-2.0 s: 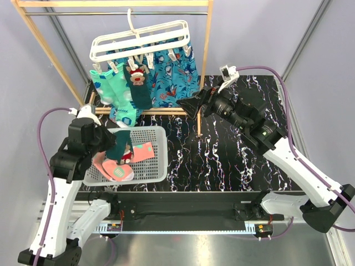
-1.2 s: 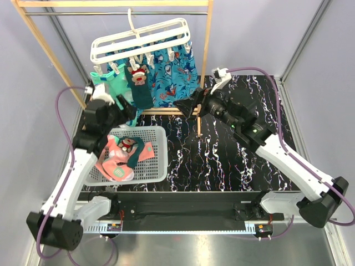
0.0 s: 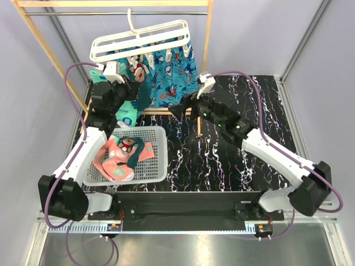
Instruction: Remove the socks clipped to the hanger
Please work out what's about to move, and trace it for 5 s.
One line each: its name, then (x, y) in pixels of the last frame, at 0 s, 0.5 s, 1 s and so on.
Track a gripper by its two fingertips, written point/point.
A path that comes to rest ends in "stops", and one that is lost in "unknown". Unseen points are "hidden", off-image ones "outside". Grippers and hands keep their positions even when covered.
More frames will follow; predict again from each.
dark green reindeer sock: (140, 86) (144, 88) (145, 88) (147, 88) stops
robot's left gripper: (140, 82)/(140, 82) (146, 84)/(146, 84) (149, 85)/(149, 85) (138, 81)/(147, 79) (125, 69)/(135, 64) (127, 64)/(137, 59) (131, 66)/(139, 60) (134, 63)/(139, 60) (133, 62)/(139, 58) (135, 58)/(136, 58) (132, 61)/(137, 57)
robot's right gripper: (170, 108)/(184, 101) (150, 100)/(165, 92) (150, 95)/(154, 93) (151, 94)/(151, 94) (151, 95)/(151, 95) stops

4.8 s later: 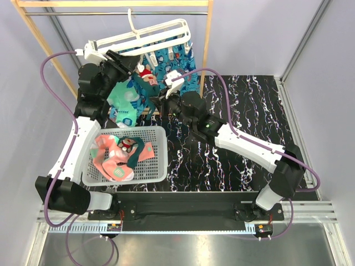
dark green reindeer sock: (148, 89) (148, 89) (148, 89) (148, 89) (148, 89) (149, 89) (149, 89) (150, 89) (151, 90) (153, 93) (155, 101)
robot's right gripper: (151, 97)/(151, 97) (151, 97)/(151, 97) (152, 98)/(152, 98) (152, 97)/(152, 97) (152, 97)/(152, 97) (153, 97)/(153, 97) (153, 97)/(153, 97) (154, 96)/(154, 96) (157, 99)/(157, 99) (158, 101)/(158, 101) (158, 102)/(158, 102)

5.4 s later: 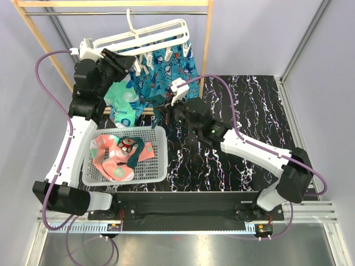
dark green reindeer sock: (157, 106) (154, 126) (149, 156) (152, 158) stops
mint green patterned sock: (125, 95) (126, 95) (125, 95) (125, 95) (128, 94) (132, 93) (133, 93) (135, 93) (134, 93) (133, 94) (133, 98)
robot's left gripper: (129, 61)/(134, 57) (117, 76)/(125, 70) (102, 91)/(112, 85) (105, 84)/(115, 79) (112, 79)/(118, 77) (124, 79)/(124, 79) (127, 78)/(127, 78) (118, 74)/(124, 69) (106, 69)/(114, 63) (108, 72)/(115, 66) (108, 68)/(113, 63)
robot's right gripper: (157, 107)/(157, 107) (153, 125)/(153, 125) (143, 155)/(152, 150) (141, 147)/(149, 141) (143, 139)/(151, 132) (132, 105)/(148, 96) (134, 95)/(139, 92) (137, 94)/(137, 94) (136, 99)/(136, 99) stops

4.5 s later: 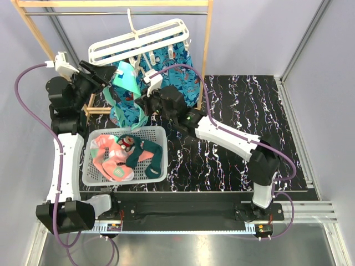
mint green patterned sock: (133, 94) (133, 98) (133, 98) (133, 99) (134, 103) (136, 113) (138, 136) (134, 151) stops
robot's left gripper: (108, 72)/(115, 66) (107, 68)/(113, 63) (110, 71)/(114, 65) (113, 66)/(113, 66) (112, 64)/(112, 64) (111, 64)/(111, 64) (111, 65)/(111, 65) (111, 67)/(112, 66) (105, 80)/(112, 74) (103, 94)/(111, 87) (105, 90)/(109, 87)
robot's right gripper: (136, 100)/(136, 100) (136, 100)/(136, 100) (135, 101)/(135, 101) (135, 102)/(135, 102) (137, 107)/(137, 107) (138, 114)/(138, 114) (140, 147)/(140, 147) (134, 163)/(141, 157) (135, 149)/(146, 140) (143, 142)/(154, 133) (146, 136)/(157, 128)

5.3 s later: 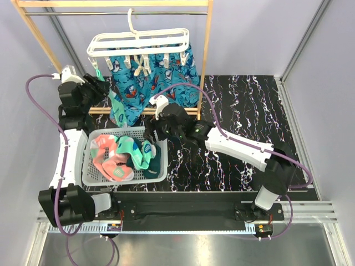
mint green patterned sock: (112, 98) (108, 95) (110, 95) (109, 95) (109, 96) (109, 98) (111, 104) (114, 108) stops
robot's left gripper: (100, 89)/(108, 83) (99, 87)/(108, 81) (99, 86)/(108, 80) (98, 87)/(107, 81) (81, 86)/(92, 78) (71, 79)/(83, 71) (71, 74)/(83, 68) (71, 70)/(79, 67) (76, 64)/(83, 65) (78, 62)/(82, 64) (90, 59)/(90, 59)
robot's right gripper: (144, 135)/(156, 127) (143, 133)/(154, 125) (134, 125)/(146, 116) (116, 114)/(127, 106) (112, 111)/(120, 105) (122, 109)/(122, 109) (123, 107)/(123, 107) (127, 122)/(127, 122) stops

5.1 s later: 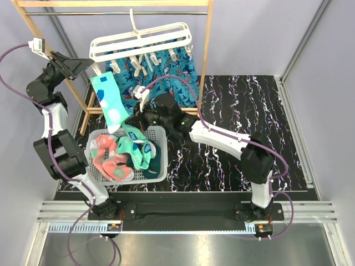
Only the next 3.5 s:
mint green patterned sock: (115, 108) (114, 108) (114, 108) (131, 131) (136, 135) (134, 147) (135, 149) (135, 150)
robot's left gripper: (91, 59)/(91, 59) (94, 64)/(94, 64) (94, 64)/(94, 64) (94, 62)/(94, 62) (92, 67)/(94, 68) (65, 84)/(71, 76) (78, 94)/(91, 82) (130, 94)/(146, 99)
robot's right gripper: (126, 121)/(126, 121) (126, 122)/(126, 122) (126, 122)/(126, 122) (127, 123)/(127, 123) (131, 127)/(131, 127) (125, 164)/(128, 160) (136, 149)/(150, 134) (175, 139)/(194, 131)

